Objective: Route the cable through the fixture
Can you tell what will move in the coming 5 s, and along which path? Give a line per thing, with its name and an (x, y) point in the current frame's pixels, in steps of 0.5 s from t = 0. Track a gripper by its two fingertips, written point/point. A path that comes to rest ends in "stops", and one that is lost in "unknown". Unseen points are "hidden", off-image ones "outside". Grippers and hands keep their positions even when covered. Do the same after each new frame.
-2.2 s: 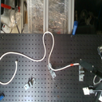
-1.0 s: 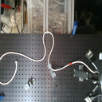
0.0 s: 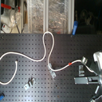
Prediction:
white cable with red band: (46, 59) (45, 58) (45, 58) (44, 58) (43, 58) (43, 57) (43, 57) (42, 57) stops
robot's right gripper: (92, 71)/(92, 69) (92, 70)/(92, 69) (86, 69)/(86, 68) (84, 69)/(84, 68) (82, 69)/(82, 68) (78, 69)/(78, 68) (76, 70)/(76, 69) (74, 71)/(74, 70) (71, 71)/(71, 70) stops

